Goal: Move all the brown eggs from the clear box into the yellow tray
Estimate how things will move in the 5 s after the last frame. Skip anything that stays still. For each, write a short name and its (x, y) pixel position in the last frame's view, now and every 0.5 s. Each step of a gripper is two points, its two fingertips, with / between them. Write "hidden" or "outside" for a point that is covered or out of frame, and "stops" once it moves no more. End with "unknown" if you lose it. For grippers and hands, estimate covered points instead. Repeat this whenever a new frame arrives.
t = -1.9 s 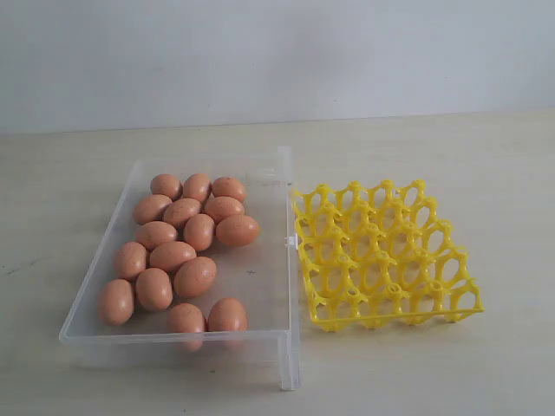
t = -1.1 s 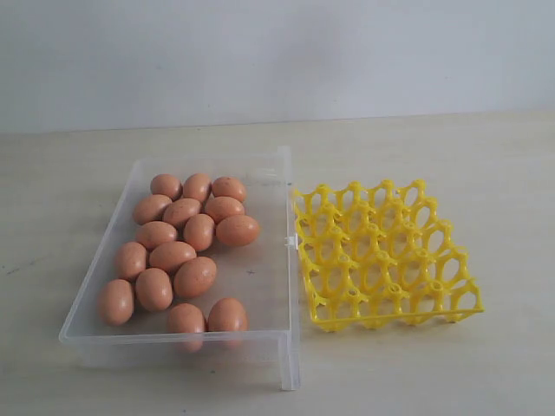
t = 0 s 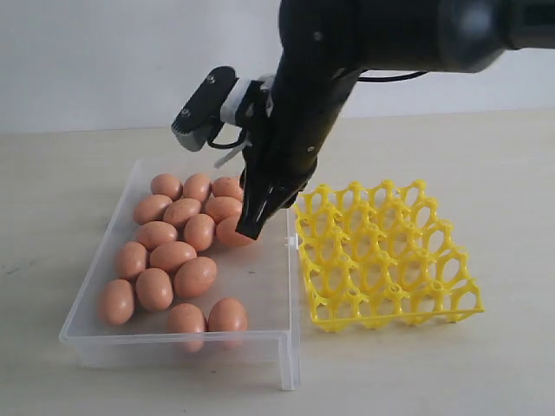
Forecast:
brown egg: (238, 231) (238, 231) (238, 231) hidden hidden (314, 155) (315, 177) (310, 182) (306, 195) stops
brown egg: (225, 211) (225, 211) (225, 211) (222, 209) (219, 208) (217, 208) stops
robot's right gripper: (260, 209)/(268, 193) (221, 227)/(238, 188) (227, 248)/(243, 209) (234, 249)/(245, 219) (217, 151)/(245, 127) (295, 164)/(328, 154) (299, 190)/(330, 180) (296, 191)/(326, 179) (291, 189)/(331, 174) (313, 137)/(324, 132) (203, 202)/(217, 193)

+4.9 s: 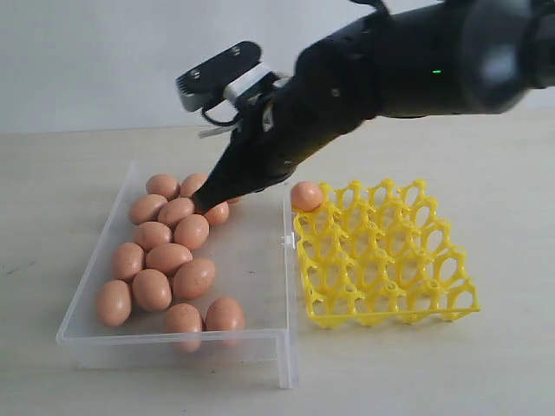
brown egg: (192, 232) (192, 233) (192, 233) (193, 233) (271, 185) (335, 152) (340, 173) (344, 190) stops
robot's right gripper: (232, 181)/(235, 178) (192, 201)/(235, 207) (179, 220)/(220, 232) (178, 226)/(213, 234) (209, 151)/(245, 147) (323, 156)/(356, 148) (337, 179)/(368, 171) (324, 189)/(362, 175) (304, 141)/(306, 140) (150, 251)/(182, 221) (150, 265)/(175, 232)

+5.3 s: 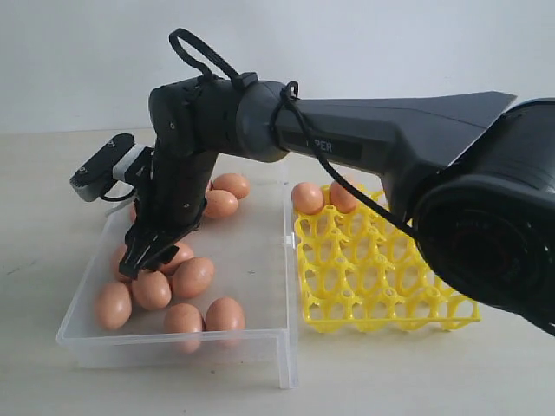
brown egg: (171, 258) (168, 252) (210, 197) (311, 151) (379, 182) (384, 206) (386, 216) stops
brown egg: (193, 277) (190, 276) (180, 269) (164, 260) stops
robot's right gripper: (150, 268)/(174, 234) (153, 278)/(175, 245) (152, 203)/(182, 176) (357, 142)/(397, 135) (360, 181)/(396, 180) (357, 193)/(400, 187) (380, 92)/(420, 86) (339, 153)/(359, 145) (352, 192)/(404, 192) (357, 205)/(406, 206) (363, 219)/(405, 219)

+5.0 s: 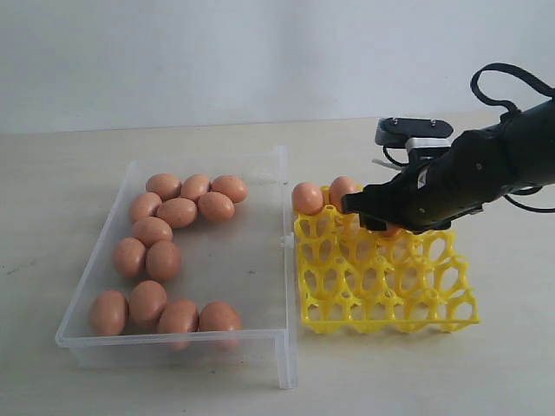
brown egg: (388, 218) (386, 211) (389, 180) (381, 189) (376, 194) (375, 194) (375, 194) (375, 194) hidden (375, 194) (375, 194)
brown egg: (216, 206) (216, 206) (216, 206) (216, 206) (216, 206) (216, 206) (216, 206) (216, 206) (218, 195) (243, 147) (360, 134)
robot's right gripper: (363, 219)/(405, 219) (366, 197)/(403, 197) (371, 178)/(407, 180) (365, 188)/(399, 188) (356, 191)/(408, 191) (273, 118)/(277, 118) (170, 201)/(213, 187) (195, 212)/(230, 192) (207, 218)/(233, 200) (206, 151)/(238, 136) (344, 146)/(380, 138)

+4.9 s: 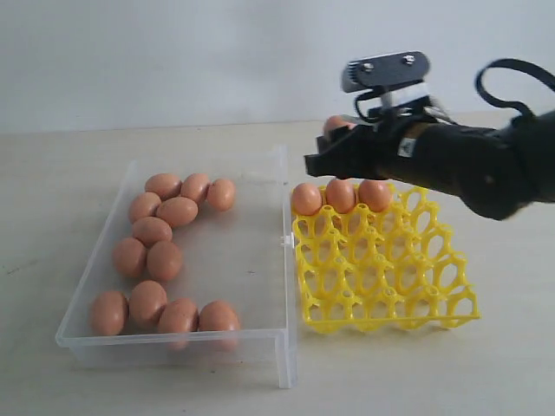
brown egg: (339, 130) (422, 152) (414, 174) (408, 181) (406, 187) (406, 189) hidden hidden (406, 189) stops
brown egg: (164, 260) (164, 260) (164, 260) (164, 260) (164, 260) (164, 260) (164, 260) hidden hidden (304, 172) (314, 194)
robot's right gripper: (314, 145)/(348, 136) (410, 162)/(447, 158) (395, 182)/(429, 178) (392, 187)/(425, 183) (411, 128)/(444, 120) (158, 217)/(207, 203) (139, 245)/(186, 237) (151, 266)/(189, 258) (149, 178)/(186, 167) (266, 182)/(300, 164) (295, 204)/(329, 189)

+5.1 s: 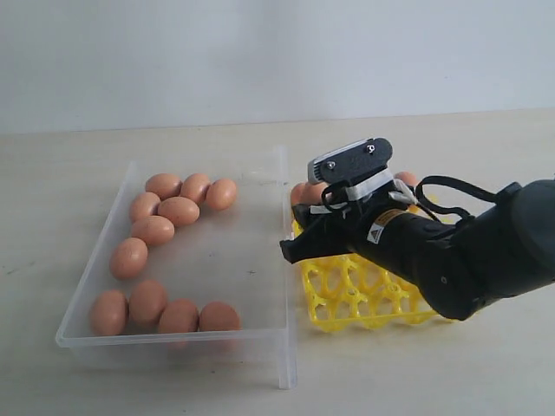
brown egg: (317, 199) (326, 192) (318, 190) (315, 201) (314, 215) (314, 220) stops
brown egg: (178, 211) (178, 211) (178, 211) (177, 211) (176, 211) (176, 211) (176, 211) (177, 212) (185, 214) (193, 216) hidden
robot's right gripper: (296, 213)/(329, 198) (311, 205)/(345, 192) (294, 203)/(326, 191) (293, 213)/(324, 199) (294, 208)/(333, 191) (271, 144)/(272, 144) (157, 229)/(180, 198) (162, 208)/(173, 176) (171, 226)/(185, 195) (184, 225)/(201, 197) (192, 231)/(209, 202)

